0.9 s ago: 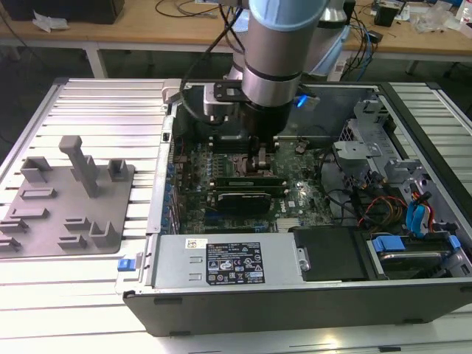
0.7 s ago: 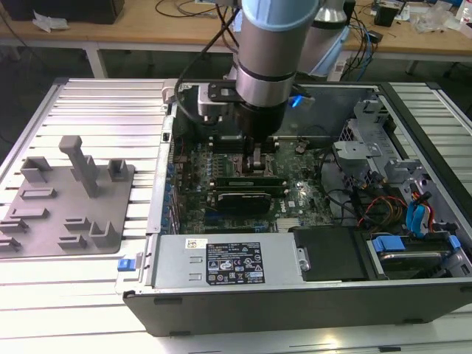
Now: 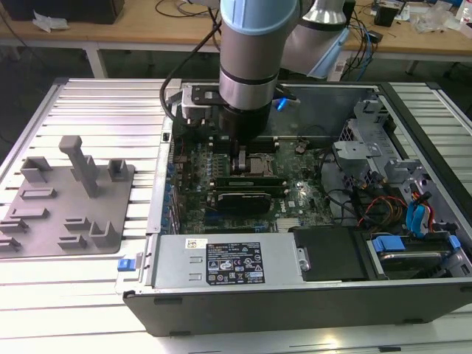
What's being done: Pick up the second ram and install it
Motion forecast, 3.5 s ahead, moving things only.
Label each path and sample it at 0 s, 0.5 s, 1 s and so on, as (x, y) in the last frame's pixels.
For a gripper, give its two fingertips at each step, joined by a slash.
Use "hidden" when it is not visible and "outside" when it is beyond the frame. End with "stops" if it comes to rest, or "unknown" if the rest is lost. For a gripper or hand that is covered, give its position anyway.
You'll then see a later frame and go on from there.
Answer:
gripper: (232, 183)/(232, 183) (231, 187)/(231, 187) (231, 189)/(231, 189) (231, 189)/(231, 189) (231, 179)/(231, 179) (234, 178)/(234, 178) (251, 177)/(251, 177) (251, 176)/(251, 176)

